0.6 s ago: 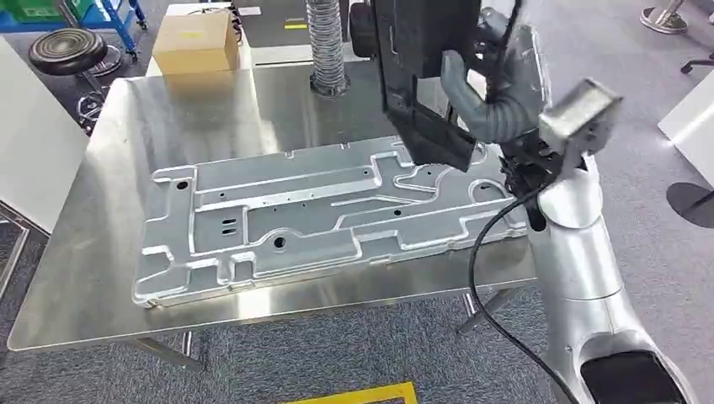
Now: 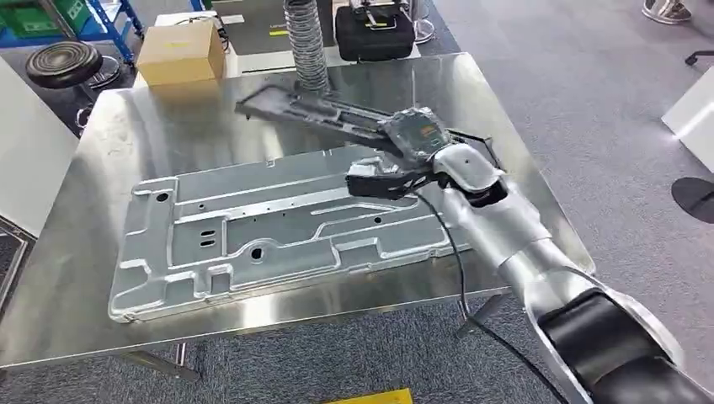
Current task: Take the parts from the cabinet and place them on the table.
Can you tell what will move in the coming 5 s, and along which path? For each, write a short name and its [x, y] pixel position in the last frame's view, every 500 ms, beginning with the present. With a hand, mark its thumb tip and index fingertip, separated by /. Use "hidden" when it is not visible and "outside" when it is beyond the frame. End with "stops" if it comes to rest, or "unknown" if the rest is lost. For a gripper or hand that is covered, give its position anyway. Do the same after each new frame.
black plastic frame part: [363, 125] [330, 171] [298, 216] [292, 237] [297, 236] [301, 235] [299, 228] [306, 214] [289, 190] [300, 158] [283, 132]
right robot hand: [368, 138]/[380, 121] [344, 183]/[345, 166] [319, 229]/[310, 212] [316, 250]/[302, 231] [367, 204]/[345, 160] [418, 157]/[387, 88] [546, 226]/[557, 112] [612, 297]/[618, 184] [604, 317]/[614, 238] [523, 368]/[527, 317] [502, 402]/[508, 369]

